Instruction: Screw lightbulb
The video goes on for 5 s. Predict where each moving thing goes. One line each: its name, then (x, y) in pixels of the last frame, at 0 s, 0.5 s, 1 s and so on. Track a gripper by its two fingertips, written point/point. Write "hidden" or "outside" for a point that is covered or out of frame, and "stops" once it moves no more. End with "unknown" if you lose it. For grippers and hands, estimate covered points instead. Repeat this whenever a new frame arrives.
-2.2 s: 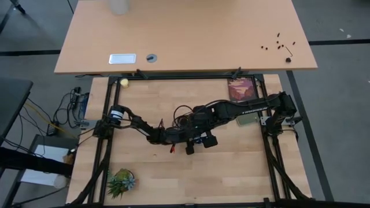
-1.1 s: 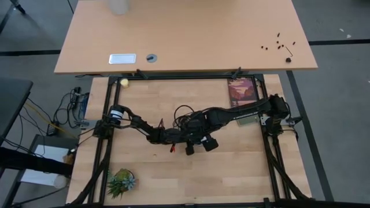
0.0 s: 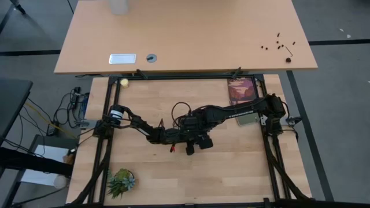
white light bulb: hidden (202, 136) (202, 136) (202, 136) (203, 135) (204, 135) (205, 134) (205, 133) hidden (229, 132) (231, 134)
robot's right gripper: (200, 139)/(198, 129) (195, 138)/(197, 128) (194, 135)/(199, 127) (194, 135)/(198, 123) (191, 139)/(191, 126) (194, 136)/(192, 122) (209, 136)/(206, 122) (215, 137)/(213, 122) (209, 140)/(205, 126) (212, 138)/(208, 126) (230, 133)/(234, 121)

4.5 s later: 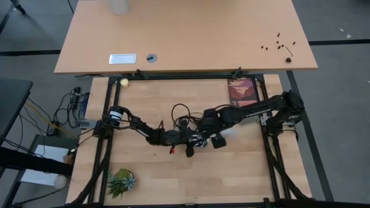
white light bulb: (229, 132) (231, 134) (231, 136) (231, 136) (230, 135) (226, 137) (216, 138) (206, 140) (199, 142) (202, 145) hidden
round lamp socket base with black cord: (199, 139) (199, 139) (199, 139) (199, 139) (199, 139) (200, 140) (199, 141) (199, 143) (198, 145) (201, 150) (202, 153)
robot's left gripper: (201, 135)/(203, 141) (199, 133)/(202, 141) (199, 133)/(201, 143) (199, 134)/(202, 144) (199, 135)/(201, 144) (199, 136)/(201, 146) (201, 139)/(201, 150) (202, 138)/(202, 148) (201, 140)/(202, 150) (205, 144)/(205, 153) (208, 147)/(207, 156)
robot's right gripper: (212, 138)/(208, 126) (230, 133)/(234, 121) (227, 139)/(232, 128) (227, 141)/(234, 131) (225, 138)/(230, 130) (222, 141)/(226, 133) (215, 143)/(215, 133) (210, 147)/(208, 137) (207, 146)/(205, 137) (210, 150)/(206, 141) (214, 153)/(207, 145)

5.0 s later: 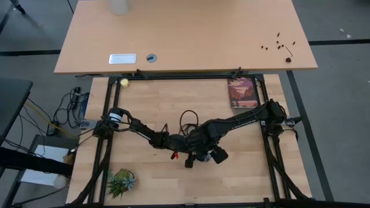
round lamp socket base with black cord: (202, 153) (202, 152) (201, 151) (201, 151) (201, 152) (201, 151) (201, 150) (202, 147) stops
robot's left gripper: (208, 147)/(207, 156) (207, 144)/(207, 154) (202, 142)/(204, 154) (203, 145)/(204, 156) (204, 147)/(205, 158) (203, 145)/(204, 155) (201, 145)/(203, 155) (202, 137)/(205, 147) stops
robot's right gripper: (214, 153)/(207, 145) (213, 154)/(206, 145) (212, 153)/(206, 144) (212, 151)/(206, 142) (208, 153)/(205, 143) (205, 156)/(203, 146) (205, 151)/(203, 141) stops

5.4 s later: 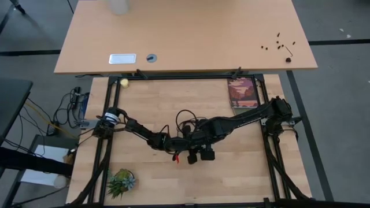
white light bulb: (204, 145) (204, 145) hidden (210, 141) (214, 140) (217, 139) (217, 137) (216, 137) (206, 141) (203, 145) (202, 147)
robot's right gripper: (203, 150)/(202, 137) (203, 150)/(201, 137) (204, 148)/(199, 137) (209, 145)/(205, 133) (215, 144)/(218, 132) (214, 143)/(219, 132) (212, 142)/(216, 133) (211, 141)/(214, 132) (212, 147)/(213, 137) (209, 151)/(208, 141) (209, 155)/(208, 146)

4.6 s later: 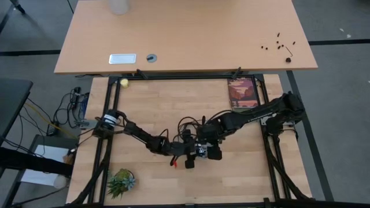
robot's left gripper: (203, 143)/(204, 153) (204, 143)/(205, 152) (204, 143)/(205, 152) (204, 143)/(205, 153) (202, 142)/(204, 152) (201, 145)/(202, 154) (198, 145)/(200, 155) (199, 146)/(201, 158) (193, 145)/(196, 158) (194, 145)/(197, 157) (194, 143)/(197, 153)
robot's right gripper: (209, 152)/(209, 143) (208, 155)/(208, 146) (201, 152)/(200, 142) (197, 155)/(196, 145) (196, 157)/(194, 146) (196, 156)/(194, 145) (195, 155)/(193, 144) (195, 154)/(193, 143) (193, 151)/(192, 140) stops

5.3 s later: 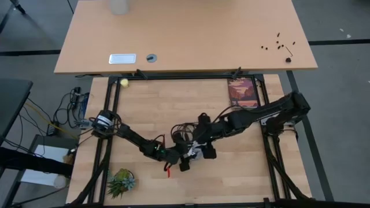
white light bulb: (197, 147) (199, 145) (197, 145) (194, 142) (191, 134) (190, 128) (191, 128) (191, 126) stops
robot's left gripper: (194, 144)/(197, 154) (195, 144)/(197, 155) (195, 144)/(198, 155) (195, 144)/(198, 155) (194, 146)/(197, 157) (184, 141)/(186, 152) (184, 125)/(187, 136) (187, 119)/(188, 130) (186, 116)/(188, 126) (186, 118)/(187, 128) (188, 122)/(188, 133)
robot's right gripper: (196, 147)/(195, 135) (213, 148)/(212, 137) (206, 153)/(204, 143) (206, 154)/(204, 144) (206, 149)/(206, 139) (199, 139)/(199, 130) (195, 133)/(196, 124) (195, 138)/(196, 130) (195, 133)/(196, 125) (197, 124)/(198, 116) (198, 126)/(199, 117)

